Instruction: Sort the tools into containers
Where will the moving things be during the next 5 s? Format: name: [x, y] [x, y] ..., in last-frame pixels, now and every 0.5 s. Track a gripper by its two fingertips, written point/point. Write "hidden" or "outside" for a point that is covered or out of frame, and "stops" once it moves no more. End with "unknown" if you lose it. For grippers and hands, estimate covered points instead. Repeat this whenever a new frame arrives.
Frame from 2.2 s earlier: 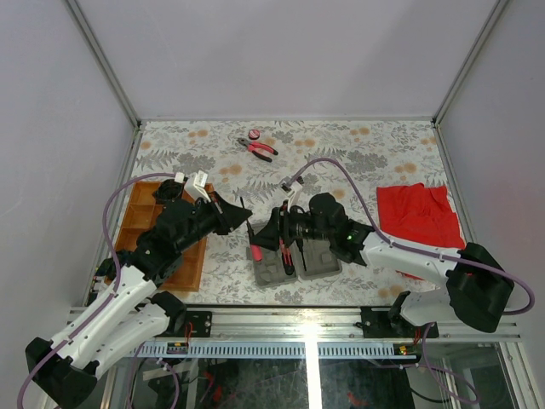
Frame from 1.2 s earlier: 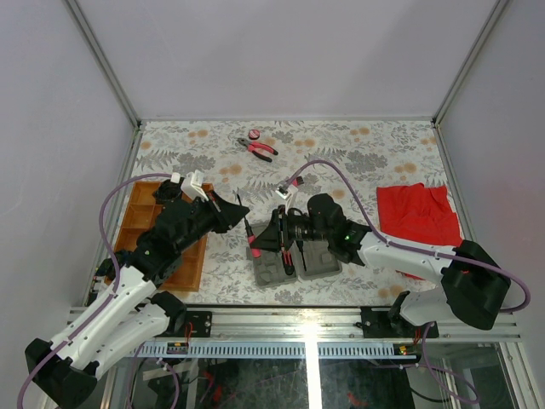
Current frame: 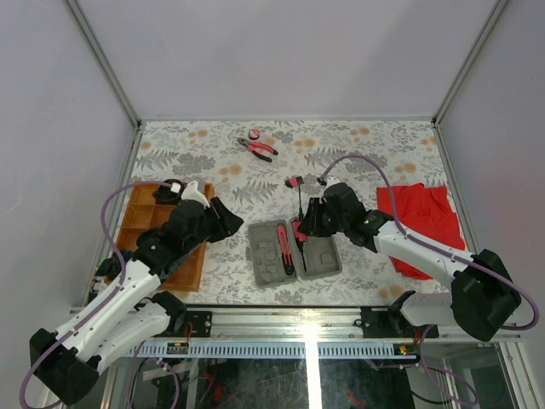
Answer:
pink-handled screwdriver: [301, 222] [305, 234] [309, 247] [311, 253] [310, 252] [307, 248] [307, 248] [302, 250] stops
grey tool case: [295, 251] [295, 251] [295, 251] [294, 250] [292, 249] [290, 245] [290, 245] [285, 247] stops
robot's left gripper: [230, 223]/[241, 219] [234, 247]/[246, 243] [242, 246]/[254, 242] [243, 249]/[256, 244] [243, 252]/[253, 249] [241, 254]/[249, 251] [248, 252]/[250, 251] [245, 255]/[246, 255] [242, 259]/[243, 258] stops
robot's right gripper: [299, 229]/[304, 229] [310, 245]/[315, 245] [309, 258]/[315, 257] [309, 260]/[315, 260] [308, 258]/[314, 258] [305, 254]/[311, 254] [302, 254]/[313, 252] [299, 244]/[313, 242] [298, 245]/[304, 243] [295, 246]/[298, 246] [292, 248]/[294, 247]

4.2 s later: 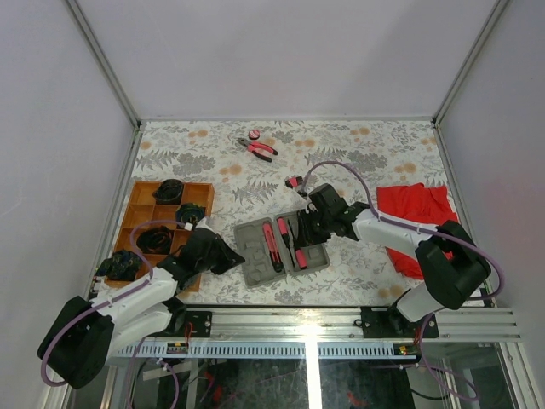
robot's right gripper: [297, 244]/[302, 243] [293, 247]/[296, 246] [293, 246]/[296, 245] [296, 245]/[301, 243] [295, 246]/[297, 245] [296, 244]/[296, 244] [296, 247]/[296, 247] [296, 249]/[296, 249] [296, 249]/[297, 248] [291, 247]/[302, 242] [295, 256]/[300, 253]

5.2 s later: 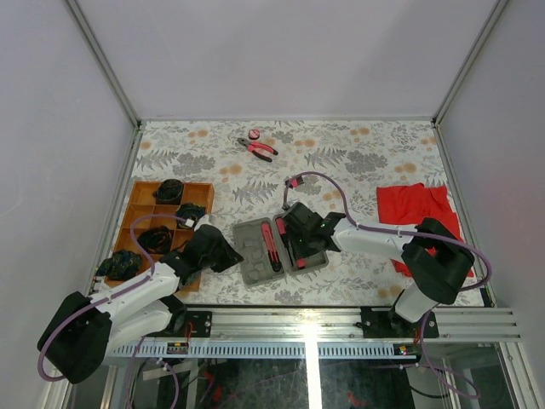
robot's left gripper: [241, 258]/[242, 258] [241, 259]/[242, 258] [241, 258]/[243, 257] [250, 252]/[252, 251] [238, 242]/[250, 238] [225, 238]/[250, 230] [211, 228]/[236, 216] [199, 225]/[227, 213] [198, 226]/[227, 216] [196, 222]/[225, 213] [191, 219]/[220, 208]
robot's right gripper: [296, 255]/[301, 253] [295, 255]/[300, 253] [298, 234]/[316, 228] [316, 220]/[341, 217] [317, 216]/[343, 213] [310, 216]/[338, 211] [297, 204]/[323, 198] [274, 180]/[293, 173] [260, 162]/[275, 154] [258, 161]/[270, 154] [260, 161]/[266, 157]

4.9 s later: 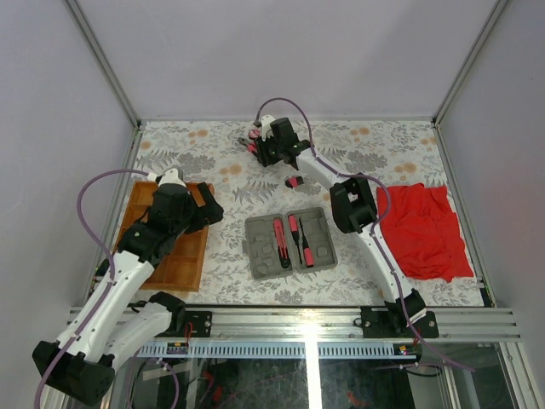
pink and black pliers: [258, 149] [262, 152] [276, 168] [281, 187] [283, 207] stops
robot's left gripper: [192, 219]/[220, 208] [189, 219]/[218, 208] [188, 218]/[217, 207] [201, 218]/[227, 206] [206, 225]/[231, 213] [207, 226]/[232, 213] [207, 226]/[232, 213] [208, 226]/[232, 214] [208, 228]/[232, 216] stops
robot's right gripper: [259, 161]/[266, 157] [263, 164]/[265, 163] [271, 174]/[274, 172] [276, 188]/[278, 186] [283, 219]/[285, 217] [277, 208]/[290, 200] [275, 201]/[289, 188] [274, 207]/[287, 193] [275, 206]/[284, 197] [273, 207]/[281, 198] [272, 208]/[279, 199]

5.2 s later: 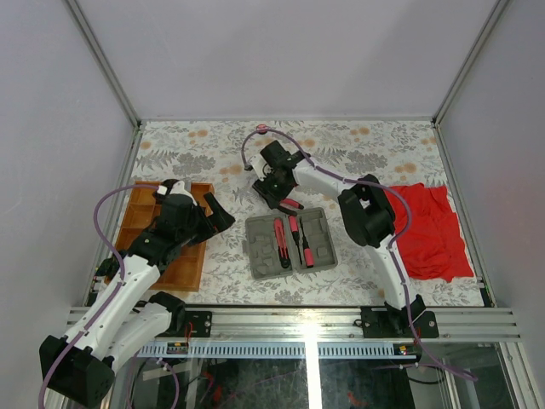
pink and black pliers: [284, 202] [296, 188] [320, 210] [319, 231] [321, 238] [325, 242] stops
robot's left gripper: [208, 230]/[232, 218] [207, 231]/[232, 218] [211, 232]/[235, 219] [214, 232]/[238, 220] [215, 233]/[239, 221] stops
robot's right gripper: [272, 207]/[279, 198] [287, 186]/[298, 178] [312, 203]/[326, 198] [310, 222]/[324, 218] [312, 234]/[326, 230] [316, 236]/[330, 233] [315, 234]/[336, 229] [327, 235]/[332, 234] [331, 243]/[333, 243] [333, 246]/[334, 246] [335, 249]/[335, 249]

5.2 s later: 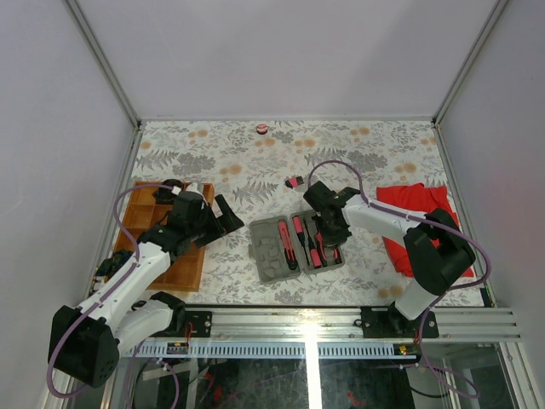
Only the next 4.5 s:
robot's left gripper: [218, 235]/[242, 223] [218, 235]/[242, 223] [218, 235]/[242, 223] [218, 235]/[242, 223] [218, 235]/[242, 223] [216, 232]/[240, 220] [215, 231]/[240, 219] [214, 231]/[239, 220] [221, 202]/[247, 190] [239, 167]/[263, 157]
robot's right gripper: [334, 249]/[335, 249] [324, 234]/[332, 232] [317, 232]/[324, 230] [317, 233]/[322, 232] [310, 233]/[322, 229] [305, 208]/[323, 202] [306, 221]/[326, 214] [307, 223]/[328, 217] [309, 221]/[331, 216] [317, 231]/[338, 226]

